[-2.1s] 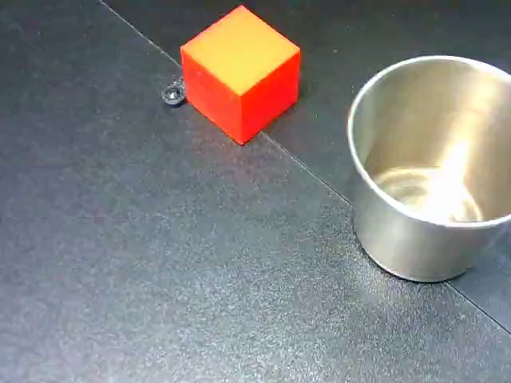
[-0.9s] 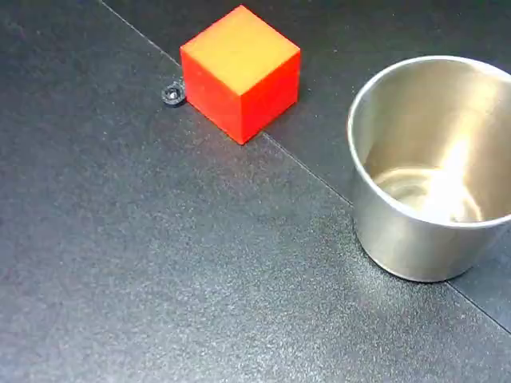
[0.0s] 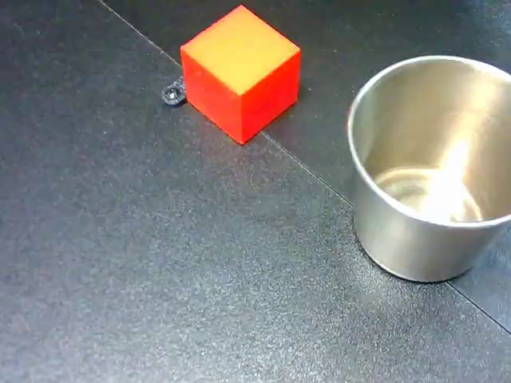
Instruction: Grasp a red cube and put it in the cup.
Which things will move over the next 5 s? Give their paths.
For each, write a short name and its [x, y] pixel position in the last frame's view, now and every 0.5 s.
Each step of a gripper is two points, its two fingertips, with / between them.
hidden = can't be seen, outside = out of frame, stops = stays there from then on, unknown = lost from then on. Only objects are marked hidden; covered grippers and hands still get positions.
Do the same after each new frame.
green gripper: outside outside outside [209, 1]/[311, 0] [187, 48]/[302, 4] [189, 95]/[304, 29] [193, 109]/[303, 44] [190, 114]/[296, 50] [187, 119]/[290, 56] outside outside

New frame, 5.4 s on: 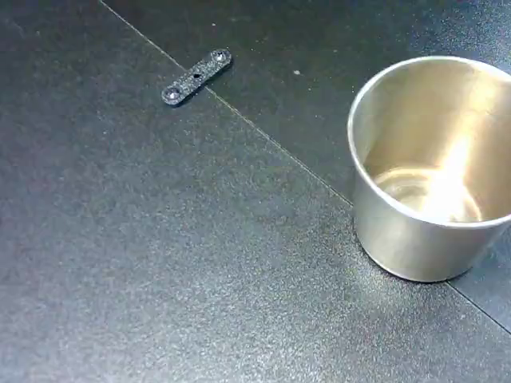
red cube: hidden hidden [454, 41] [454, 49] [455, 61] [468, 63] [476, 58] [468, 81] [449, 132] [438, 164] [437, 170]
green gripper: outside outside [388, 96]/[507, 29] [388, 104]/[507, 36] [388, 117]/[508, 48] [400, 120]/[509, 50] [409, 116]/[509, 45] [416, 126]/[509, 51] [431, 148]/[509, 64] [440, 161]/[509, 72] outside

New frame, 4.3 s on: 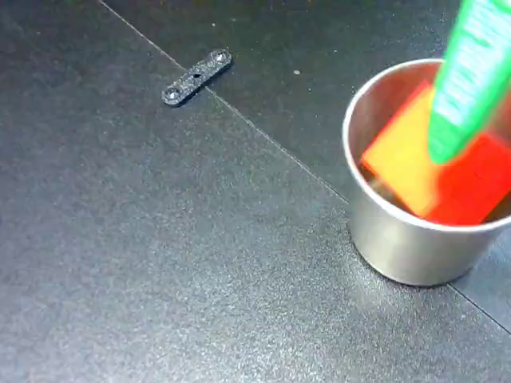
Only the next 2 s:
red cube: [439, 161] [437, 168] [436, 174] stops

